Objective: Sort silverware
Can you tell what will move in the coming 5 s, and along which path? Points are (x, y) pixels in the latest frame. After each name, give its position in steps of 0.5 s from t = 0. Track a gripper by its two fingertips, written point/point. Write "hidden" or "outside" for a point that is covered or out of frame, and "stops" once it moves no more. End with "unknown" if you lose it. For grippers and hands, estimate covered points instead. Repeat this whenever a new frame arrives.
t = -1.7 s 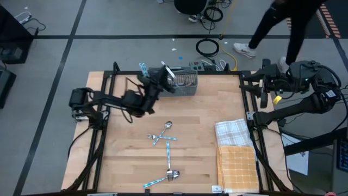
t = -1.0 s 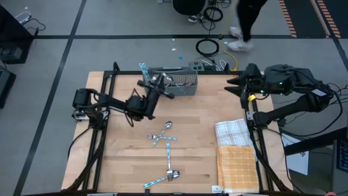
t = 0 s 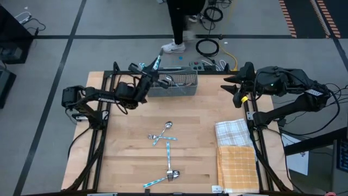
blue-handled knife: (157, 62) (150, 67) (148, 73) (148, 81) (146, 77) (144, 73) (147, 74) (150, 79) (149, 79) (147, 77) (152, 78)
robot's left gripper: (160, 60)/(159, 59) (147, 57)/(146, 57) (151, 77)/(149, 76) (151, 80)/(150, 79) (145, 74)/(144, 73) (144, 69)/(143, 68) (148, 69)/(147, 68) (151, 75)/(149, 75) (149, 76)/(148, 75) (147, 75)/(146, 74) (155, 73)/(154, 73)

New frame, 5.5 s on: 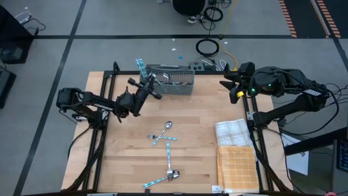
blue-handled knife: (152, 79) (151, 77) (149, 75) (148, 73) (146, 71) (147, 70) (147, 69) (143, 68) (140, 67) stops
robot's left gripper: (154, 75)/(153, 75) (152, 73)/(151, 73) (151, 72)/(148, 71) (148, 68)/(145, 67) (148, 68)/(145, 67) (151, 67)/(148, 65) (150, 66)/(147, 64) (149, 65)/(146, 63) (145, 61)/(142, 60) (139, 58)/(135, 57) (143, 54)/(140, 53)
robot's right gripper: (220, 82)/(223, 77) (220, 81)/(223, 77) (220, 81)/(223, 77) (220, 82)/(223, 77) (220, 83)/(223, 78) (220, 83)/(223, 78) (219, 84)/(222, 79) (203, 85)/(207, 80) (161, 83)/(163, 78) (160, 82)/(162, 78) (167, 81)/(169, 77)

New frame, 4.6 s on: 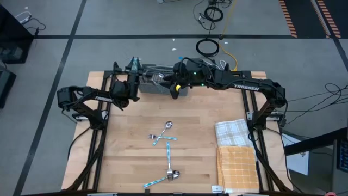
robot's left gripper: (139, 58)/(135, 57) (144, 52)/(140, 51) (155, 59)/(151, 58) (160, 94)/(162, 94) (162, 97)/(164, 98) (168, 92)/(170, 93) (170, 94)/(172, 94) (166, 103)/(168, 103) (150, 113)/(151, 114) (143, 114)/(144, 115) (142, 113)/(143, 114)
robot's right gripper: (161, 83)/(163, 78) (169, 82)/(172, 78) (172, 97)/(174, 92) (188, 102)/(189, 97) (188, 102)/(189, 97) (188, 102)/(189, 97) (187, 102)/(188, 97) (184, 104)/(185, 99) (183, 130)/(182, 125) (173, 151)/(172, 146) (179, 153)/(175, 149)

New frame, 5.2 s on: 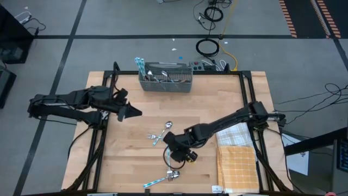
large blue-handled fork: (169, 162) (169, 162) (168, 161) (164, 157) (151, 138) (152, 113) (157, 88) (161, 67) stops
large blue-handled spoon: (162, 179) (162, 179) (158, 175) (156, 166) stops
robot's left gripper: (141, 113)/(141, 114) (138, 112)/(138, 113) (138, 112)/(138, 113) (137, 112)/(137, 113) (137, 108)/(138, 110) (136, 104)/(137, 105) (135, 96)/(136, 97) stops
robot's right gripper: (176, 157)/(171, 153) (171, 160)/(166, 157) (172, 159)/(170, 158) (171, 156)/(171, 156) (155, 143)/(155, 143) (153, 78)/(153, 78) (158, 71)/(158, 71) (162, 69)/(162, 69) (159, 70)/(159, 70) stops

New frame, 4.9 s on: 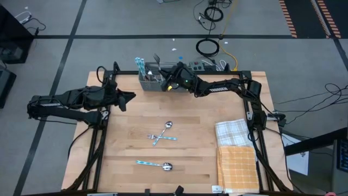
large blue-handled fork: (160, 66) (161, 68) (158, 74) (154, 77) stops
robot's left gripper: (134, 93)/(135, 95) (134, 93)/(135, 94) (134, 93)/(135, 94) (145, 109)/(146, 111) (159, 135)/(159, 138) (152, 132)/(152, 135) (154, 133)/(154, 137) (154, 131)/(154, 136) (156, 134)/(155, 139) (155, 136)/(155, 137) (157, 134)/(157, 134)
robot's right gripper: (159, 70)/(159, 70) (160, 69)/(161, 69) (159, 70)/(162, 67) (173, 60)/(177, 54) (199, 84)/(201, 76) (198, 93)/(199, 86) stops

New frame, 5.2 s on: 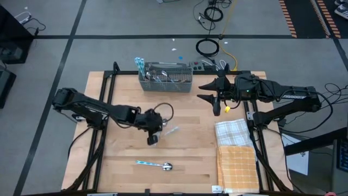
small blue-handled fork: (166, 134) (168, 136) (169, 138) (169, 139) (169, 139) (169, 139) (168, 129) (162, 104) (157, 79) (155, 65) (157, 65)
robot's left gripper: (161, 130)/(161, 130) (159, 117)/(159, 117) (145, 104)/(146, 104) (136, 97)/(136, 97) (131, 96)/(131, 96) (130, 97)/(130, 97) (130, 97)/(130, 97) (126, 94)/(126, 94) (120, 91)/(120, 92) (120, 89)/(120, 90) (119, 88)/(120, 88)
robot's right gripper: (197, 95)/(199, 88) (199, 108)/(199, 102) (179, 139)/(177, 133) (168, 142)/(166, 136) (168, 145)/(165, 139) (167, 140)/(167, 140) (163, 138)/(163, 138) (146, 94)/(146, 94) (145, 62)/(145, 62) (157, 62)/(157, 62) (157, 63)/(157, 63)

